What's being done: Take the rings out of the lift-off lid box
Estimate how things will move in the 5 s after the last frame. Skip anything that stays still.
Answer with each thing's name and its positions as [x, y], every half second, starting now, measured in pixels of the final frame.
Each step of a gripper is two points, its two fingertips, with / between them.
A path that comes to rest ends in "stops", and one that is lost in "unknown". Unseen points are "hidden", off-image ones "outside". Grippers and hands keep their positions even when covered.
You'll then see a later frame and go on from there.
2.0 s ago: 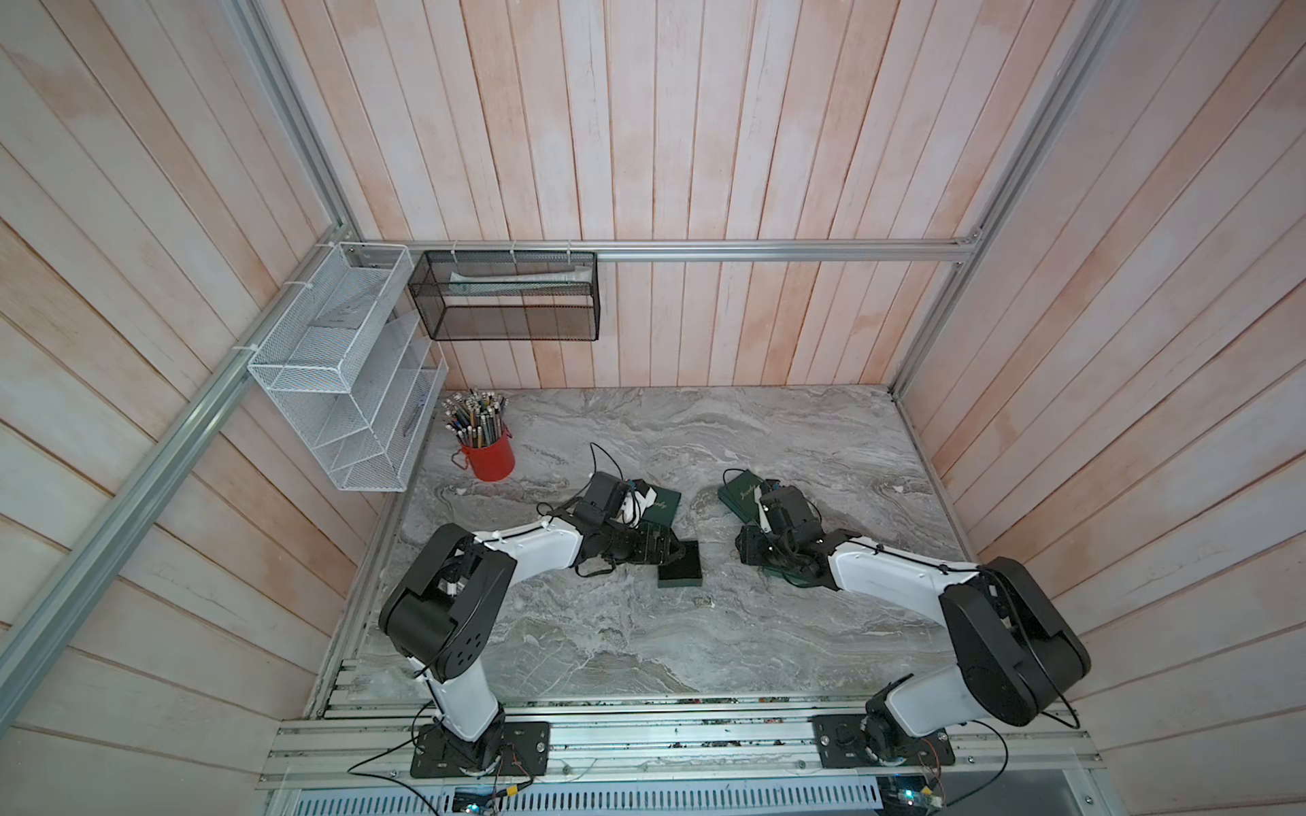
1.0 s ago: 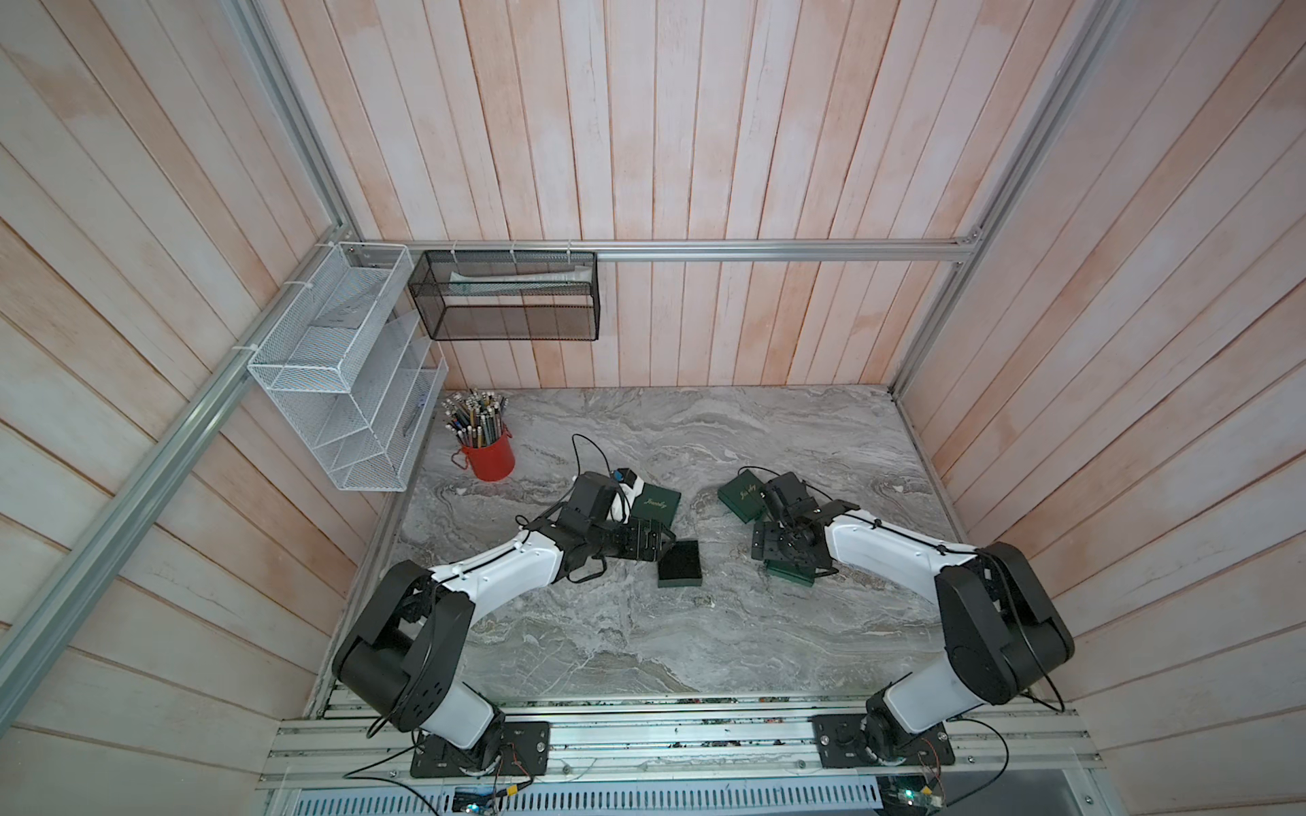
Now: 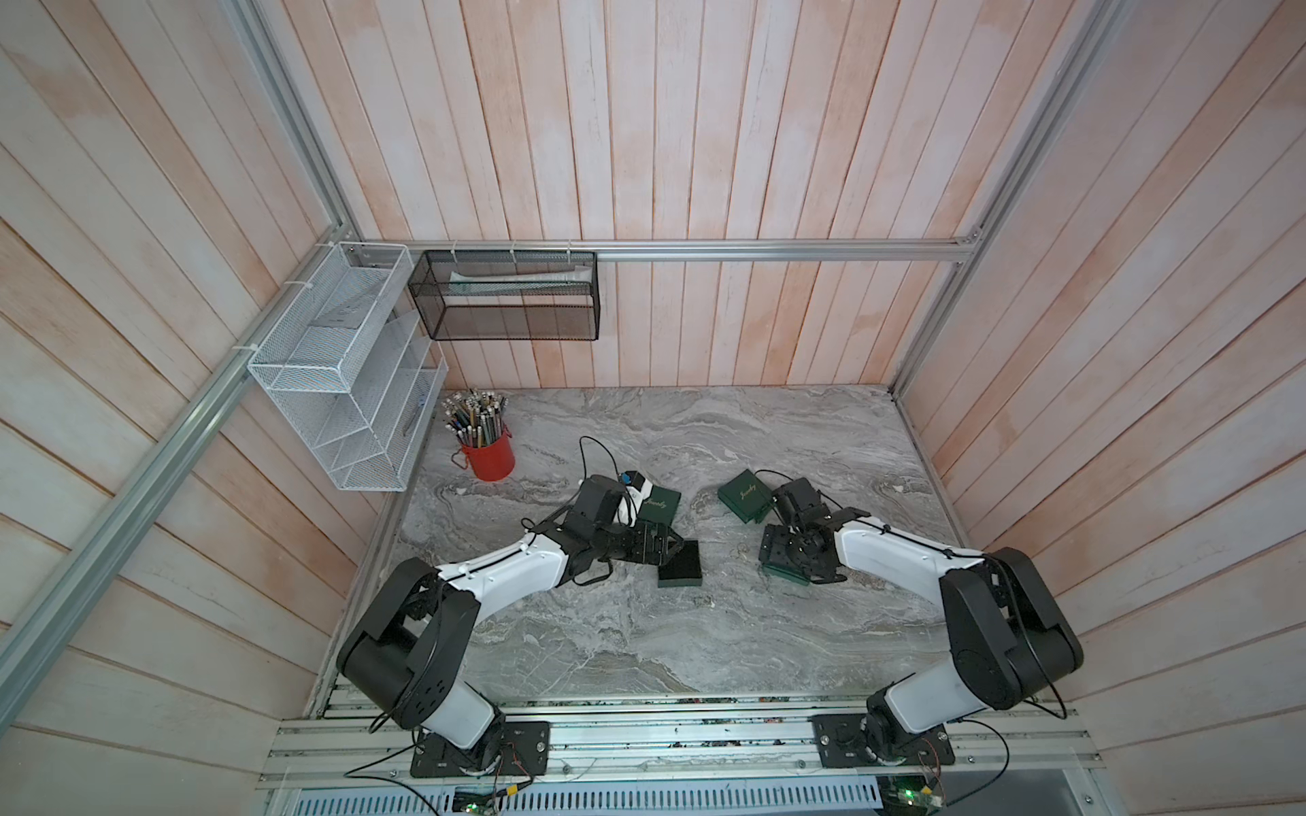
green box lid: [788, 559] [790, 551] [754, 539] [714, 535] [692, 544] [685, 550] stops
robot's left gripper: [644, 539]/[682, 543] [658, 554]/[695, 558] [643, 538]/[682, 538] [613, 541]/[653, 538] [608, 544]/[647, 542] stops
robot's right gripper: [768, 551]/[812, 563] [771, 544]/[811, 555] [739, 536]/[779, 543] [691, 529]/[730, 533] [671, 541]/[711, 545] [663, 549]/[704, 553] stops

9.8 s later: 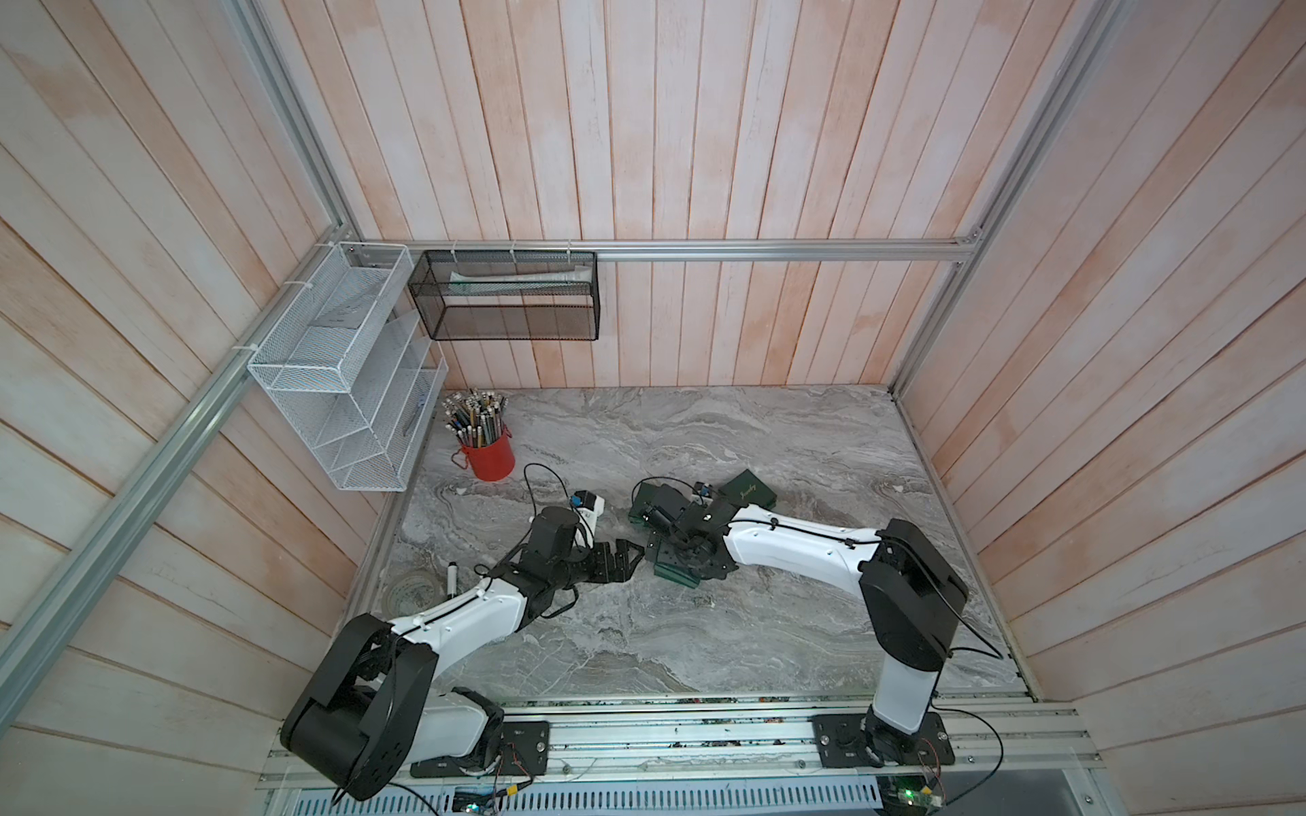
green box lid: [682, 555] [683, 555] [684, 555] [684, 556] [685, 557] [686, 557] [687, 557] [688, 557] [705, 560] stops
robot's left gripper: [605, 551]/[643, 552] [617, 553]/[650, 555] [644, 542]/[674, 546] [651, 545]/[678, 549] [654, 551]/[678, 554] [658, 557]/[680, 559] [663, 554]/[682, 556] [666, 558]/[683, 559] [680, 559]/[700, 561] [699, 539]/[721, 540] [673, 505]/[714, 507]
robot's right gripper: [658, 548]/[706, 560] [683, 544]/[730, 561] [698, 548]/[738, 565] [694, 548]/[727, 563] [691, 556]/[724, 570] [689, 556]/[718, 567] [685, 552]/[715, 562] [684, 554]/[714, 563] [701, 550]/[733, 561] [728, 523]/[761, 536] [738, 509]/[772, 522]

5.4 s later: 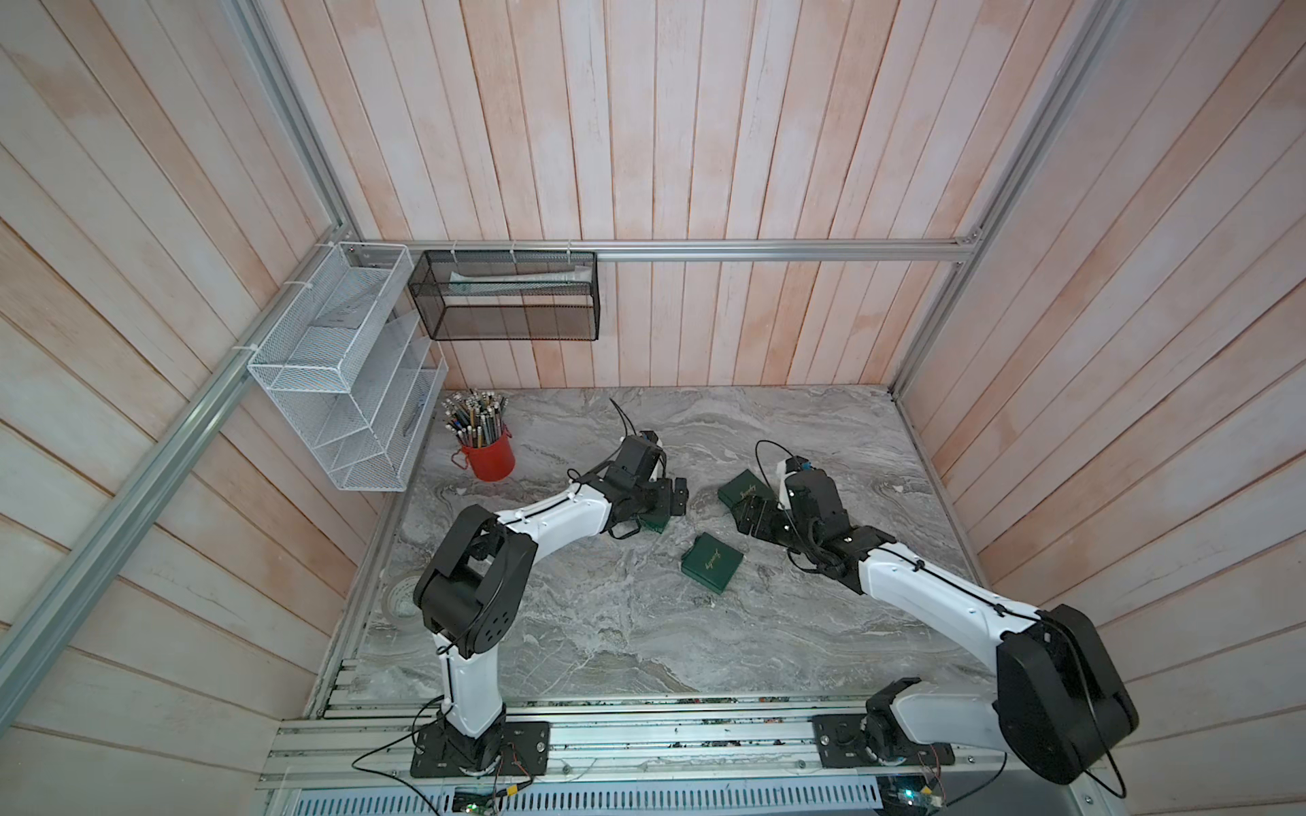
green box lid: [655, 506] [655, 506] [653, 510] [648, 515] [645, 524] [641, 530] [636, 535] [630, 540] stops
robot's left gripper: [644, 493]/[687, 495] [633, 495]/[676, 504] [636, 497]/[671, 506] [633, 506]/[666, 507] [636, 525]/[665, 518] [638, 528]/[666, 519] [629, 537]/[656, 526] [622, 543]/[650, 531] [618, 548]/[646, 536] stops
robot's right gripper: [733, 507]/[768, 518] [734, 512]/[768, 522] [732, 516]/[765, 526] [719, 515]/[749, 523] [684, 522]/[713, 524] [669, 527]/[697, 527] [659, 531]/[688, 531] [652, 537]/[680, 535] [648, 543]/[676, 541] stops

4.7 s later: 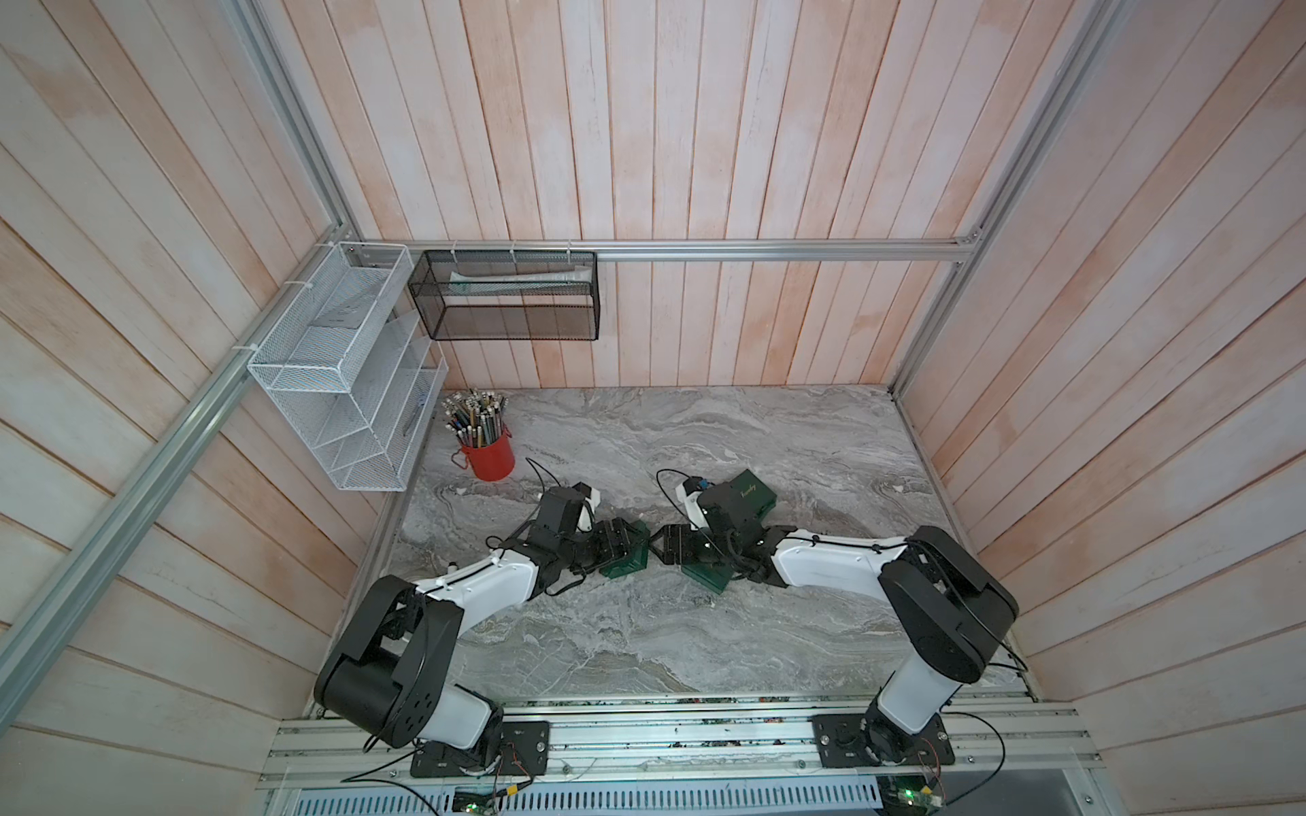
green box lid: [712, 561] [712, 561] [714, 561] [717, 561] [720, 561] [732, 559] [747, 557] stops
green box lid: [624, 547] [622, 547] [620, 543] [619, 545] [617, 553] [597, 550] [571, 543] stops
robot's left gripper: [616, 551]/[644, 537] [614, 552]/[642, 539] [611, 543]/[639, 530] [612, 546]/[640, 536] [611, 556]/[640, 545] [582, 546]/[615, 530] [541, 551]/[583, 532] [540, 538]/[582, 518] [536, 548]/[577, 526] stops
robot's right gripper: [647, 545]/[675, 544] [646, 547]/[674, 546] [648, 546]/[676, 545] [654, 547]/[683, 546] [656, 547]/[684, 546] [670, 551]/[700, 550] [676, 564]/[707, 557] [658, 543]/[675, 537] [630, 562]/[647, 549] stops

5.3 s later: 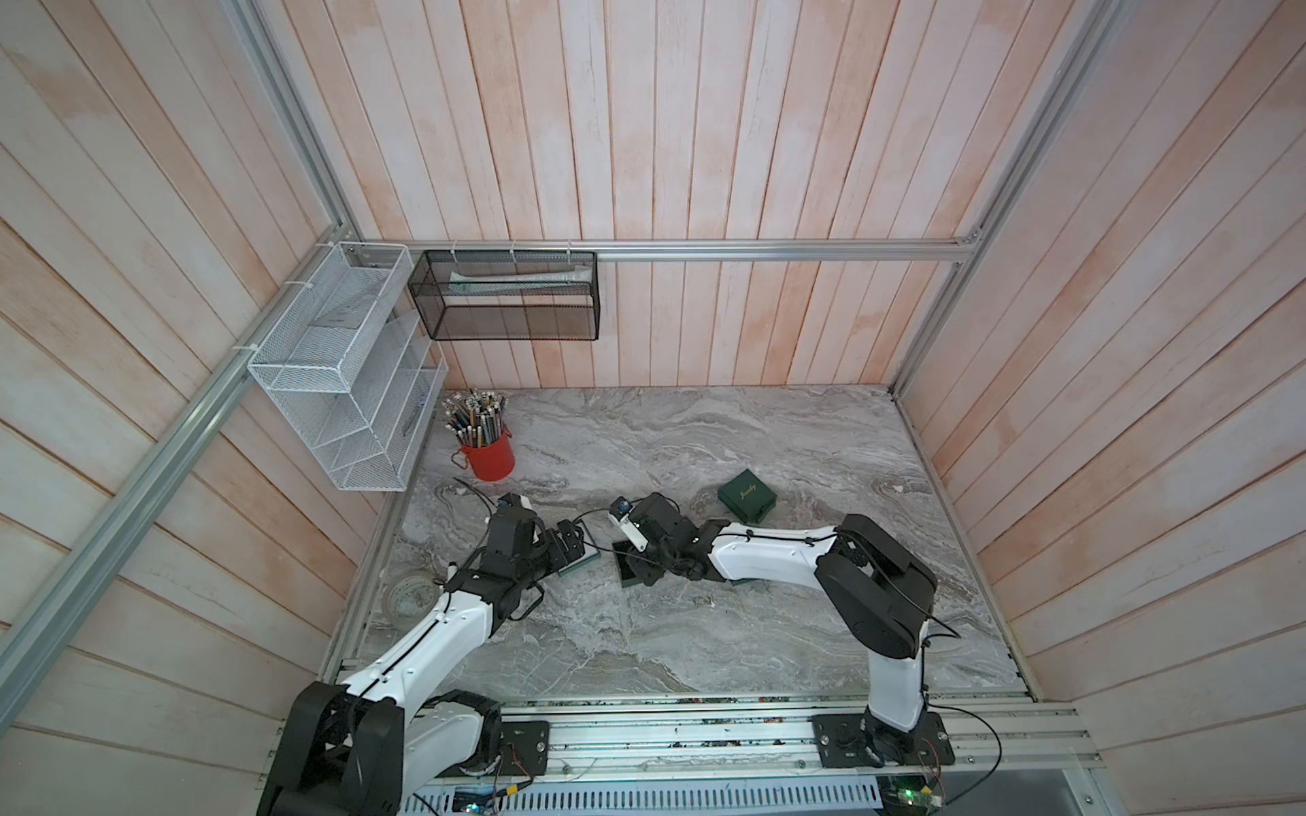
box base with black insert: [639, 563] [642, 559] [648, 555] [653, 551] [655, 549] [655, 549] [655, 549] [655, 549] [655, 548] [651, 543] [653, 534]
robot's left gripper: [541, 554]/[581, 532] [544, 555]/[583, 534] [563, 550]/[599, 532] [591, 557]/[625, 542] [603, 550]/[636, 536] [600, 545]/[633, 532] [600, 542]/[634, 531] [598, 541]/[632, 530] [595, 542]/[629, 531] [585, 547]/[619, 536] [581, 552]/[616, 540]
robot's right gripper: [630, 557]/[638, 550] [637, 552]/[638, 551] [649, 544]/[650, 543] [655, 541]/[656, 541] [664, 534]/[665, 534] [694, 536]/[694, 536] [690, 539]/[703, 537] [650, 535]/[661, 533] [644, 556]/[656, 555] [637, 546]/[650, 545] [642, 539]/[654, 536]

